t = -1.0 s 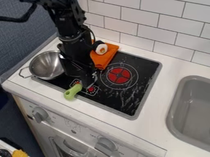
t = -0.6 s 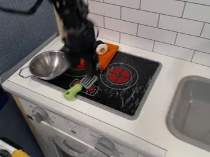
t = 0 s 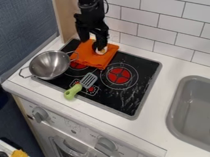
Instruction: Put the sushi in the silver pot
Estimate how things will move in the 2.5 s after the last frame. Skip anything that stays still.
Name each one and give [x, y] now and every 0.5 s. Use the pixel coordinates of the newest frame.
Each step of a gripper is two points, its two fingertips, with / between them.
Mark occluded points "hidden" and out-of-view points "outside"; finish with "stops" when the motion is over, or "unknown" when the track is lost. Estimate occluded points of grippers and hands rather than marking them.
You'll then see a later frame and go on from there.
sushi roll: [100, 48] [99, 47] [88, 43] [77, 43] [63, 55] [50, 68]
black robot gripper: [84, 41]/[101, 49] [86, 44]/[101, 51] [80, 42]/[90, 48] [72, 43]/[80, 47] [59, 50]/[71, 56] [45, 57]/[63, 65]

